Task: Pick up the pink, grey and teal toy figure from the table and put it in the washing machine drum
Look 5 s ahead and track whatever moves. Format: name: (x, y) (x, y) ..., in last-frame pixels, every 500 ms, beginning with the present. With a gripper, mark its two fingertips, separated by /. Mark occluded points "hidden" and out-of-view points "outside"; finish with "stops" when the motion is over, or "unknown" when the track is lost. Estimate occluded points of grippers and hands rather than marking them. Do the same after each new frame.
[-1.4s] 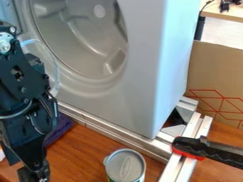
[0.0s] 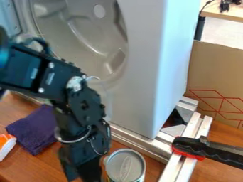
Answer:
pink, grey and teal toy figure: hidden hidden hidden hidden hidden (60, 111) (55, 88) (73, 78) (86, 70) (79, 61) (76, 57)
black robot gripper: outside outside outside outside outside (40, 104)/(54, 115) (36, 81)/(50, 91) (56, 73)/(71, 82) (73, 66)/(88, 73) (67, 56)/(81, 62) (64, 53)/(77, 58)

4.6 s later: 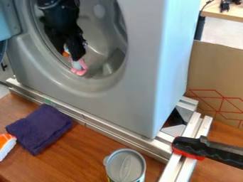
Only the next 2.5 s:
pink, grey and teal toy figure: (76, 59) (76, 57) (76, 55) (81, 55) (88, 58) (88, 58)
black robot gripper: (64, 54)/(77, 60) (64, 53)/(77, 58) (64, 51)/(77, 56) (68, 52)/(82, 56) (71, 59)/(88, 63) (59, 63)/(77, 69)

